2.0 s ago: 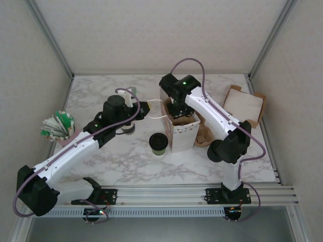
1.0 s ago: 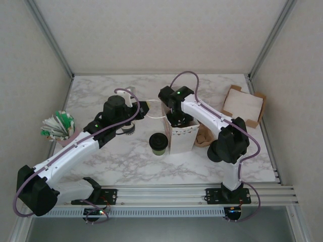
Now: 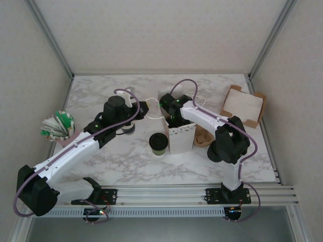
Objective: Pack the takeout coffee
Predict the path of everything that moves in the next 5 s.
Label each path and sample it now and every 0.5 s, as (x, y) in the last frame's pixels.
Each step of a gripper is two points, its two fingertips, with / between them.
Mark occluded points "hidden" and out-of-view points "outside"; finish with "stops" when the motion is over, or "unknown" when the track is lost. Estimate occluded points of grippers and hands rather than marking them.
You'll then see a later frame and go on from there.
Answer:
robot's left gripper: (147, 104)/(147, 104) (146, 104)/(148, 103) (144, 104)/(151, 102) (139, 98)/(153, 94) (122, 99)/(136, 97) (122, 110)/(135, 107) (123, 110)/(136, 107) (124, 111)/(138, 108) (124, 112)/(137, 109) (118, 118)/(131, 114) (122, 129)/(135, 124)
robot's right gripper: (174, 132)/(181, 130) (171, 122)/(182, 119) (168, 110)/(187, 107) (174, 105)/(194, 102) (189, 128)/(207, 124) (194, 144)/(212, 141) (192, 133)/(211, 132) (197, 129)/(216, 130) (194, 133)/(212, 133) (191, 146)/(206, 142) (174, 154)/(187, 146)

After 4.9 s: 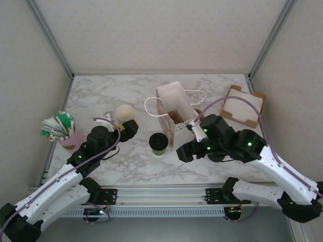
green coffee cup with black lid: (158, 144) (158, 144) (158, 144) (158, 144) (158, 144) (158, 144) (158, 144) (157, 143) (154, 142) (154, 136) (162, 125)
robot's left gripper: (122, 126)/(135, 121) (119, 132)/(130, 126) (112, 132)/(123, 126) (111, 133)/(122, 126) (111, 132)/(122, 126) (111, 132)/(122, 126) (111, 132)/(122, 126) (111, 132)/(122, 126) (109, 131)/(120, 125) (109, 129)/(121, 123) (113, 120)/(128, 114)
robot's right gripper: (178, 153)/(192, 145) (156, 152)/(170, 142) (148, 146)/(161, 137) (151, 141)/(165, 132) (151, 144)/(164, 135) (152, 145)/(165, 136) (153, 145)/(164, 137) (152, 144)/(162, 137) (149, 142)/(161, 135) (153, 137)/(164, 129) (164, 128)/(176, 120)

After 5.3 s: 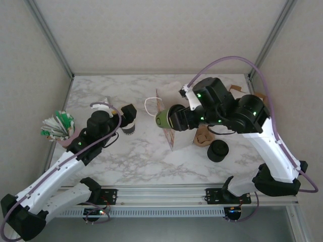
white paper bag: (177, 115) (177, 115) (177, 115) (177, 115) (177, 115) (178, 116) (178, 120) (178, 124) stops
green coffee cup with black lid: (170, 117) (178, 106) (180, 106) (180, 108) (180, 111) (180, 113) (181, 118) (182, 123) (182, 126) stops
robot's left gripper: (116, 111)/(131, 105) (116, 90)/(132, 82) (125, 84)/(141, 78) (131, 84)/(146, 79) (133, 87)/(148, 82) (134, 86)/(149, 82) (135, 87)/(150, 82) (134, 90)/(149, 86) (131, 90)/(146, 86) (124, 92)/(139, 88) (123, 98)/(136, 96)
robot's right gripper: (174, 119)/(186, 113) (182, 105)/(196, 102) (177, 103)/(191, 99) (173, 103)/(186, 99) (173, 110)/(186, 106) (176, 114)/(189, 110) (175, 121)/(187, 116) (177, 128)/(189, 124) (178, 130)/(190, 126) (177, 132)/(189, 127) (179, 133)/(191, 128)

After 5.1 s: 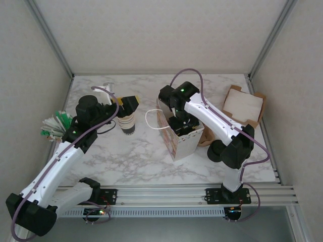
robot's left gripper: (124, 98)/(137, 97) (130, 101)/(143, 100) (131, 102)/(144, 100) (132, 102)/(145, 101) (132, 102)/(145, 101) (136, 104)/(150, 103) (139, 92)/(154, 93) (141, 95)/(156, 95) stops

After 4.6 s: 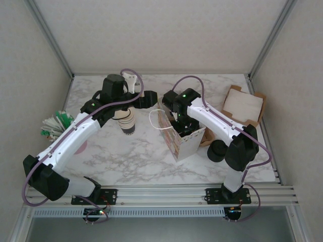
green coffee cup with black lid: (185, 133) (185, 133) (185, 138) (185, 140) stops
robot's left gripper: (142, 95)/(157, 96) (142, 95)/(157, 96) (142, 95)/(157, 96) (142, 95)/(157, 96) (142, 95)/(157, 96) (143, 96)/(158, 97) (143, 95)/(158, 96) (143, 95)/(158, 96) (143, 93)/(158, 94) (135, 91)/(150, 92) (124, 98)/(138, 99)
robot's right gripper: (179, 137)/(190, 132) (179, 137)/(190, 133) (179, 140)/(189, 136) (178, 141)/(189, 136) (178, 141)/(190, 136) (177, 141)/(191, 136) (176, 141)/(192, 135) (174, 136)/(192, 130) (175, 128)/(195, 122) (180, 120)/(200, 115) (194, 126)/(213, 120)

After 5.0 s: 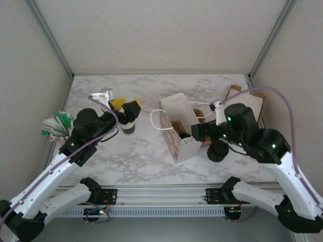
white paper bag: (182, 127) (182, 127) (182, 127) (182, 127) (182, 127) (182, 127) (181, 127) (179, 126) (177, 125) (175, 122) (176, 122)
brown pulp cup carrier: (181, 134) (181, 134) (181, 134) (181, 134) (181, 134) (181, 134) (181, 133) (180, 133) (178, 131) (176, 129) (176, 129)
green coffee cup with black lid: (185, 141) (185, 141) (185, 141) (185, 141) (185, 141) (185, 141) (184, 141) (183, 140) (181, 139) (179, 137) (179, 137)
robot's left gripper: (124, 98)/(138, 99) (120, 104)/(135, 104) (119, 108)/(134, 107) (120, 111)/(136, 109) (121, 114)/(136, 112) (125, 122)/(139, 119) (125, 125)/(139, 122) (125, 126)/(140, 122) (129, 126)/(143, 122) (121, 114)/(137, 108) (91, 109)/(108, 99)
robot's right gripper: (193, 126)/(213, 120) (204, 139)/(223, 135) (202, 142)/(221, 139) (199, 149)/(213, 148) (199, 149)/(208, 150) (209, 148)/(219, 151) (204, 145)/(214, 148) (197, 145)/(206, 149) (192, 146)/(201, 149) (188, 143)/(196, 147) (189, 145)/(203, 150)

